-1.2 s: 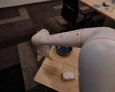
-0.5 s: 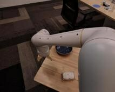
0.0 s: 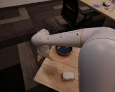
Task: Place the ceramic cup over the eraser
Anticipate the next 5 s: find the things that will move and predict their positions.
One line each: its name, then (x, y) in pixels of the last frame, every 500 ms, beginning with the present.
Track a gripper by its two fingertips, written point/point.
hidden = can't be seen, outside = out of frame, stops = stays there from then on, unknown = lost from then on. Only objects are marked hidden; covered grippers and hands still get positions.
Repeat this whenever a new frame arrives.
robot's right gripper: (40, 60)/(52, 59) (40, 60)/(52, 59) (40, 60)/(52, 59) (40, 60)/(52, 59) (40, 60)/(52, 59) (40, 60)/(52, 59) (44, 59)/(55, 56) (52, 60)/(61, 52) (57, 57)/(62, 48) (57, 57)/(63, 48) (67, 55)/(71, 46)

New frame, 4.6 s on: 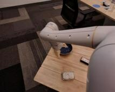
black and white eraser: (87, 62) (87, 62) (87, 62) (87, 62) (87, 62) (87, 62) (87, 62) (86, 60) (84, 57) (84, 55) (93, 58)
robot's right gripper: (60, 56)/(65, 47) (69, 55)/(73, 46) (71, 54)/(74, 46) (72, 54)/(75, 45) (78, 54)/(81, 45) (84, 59)/(87, 51) (85, 62)/(88, 55) (85, 60)/(86, 59) (78, 56)/(78, 56) (84, 53)/(84, 52) (91, 56)/(92, 56)

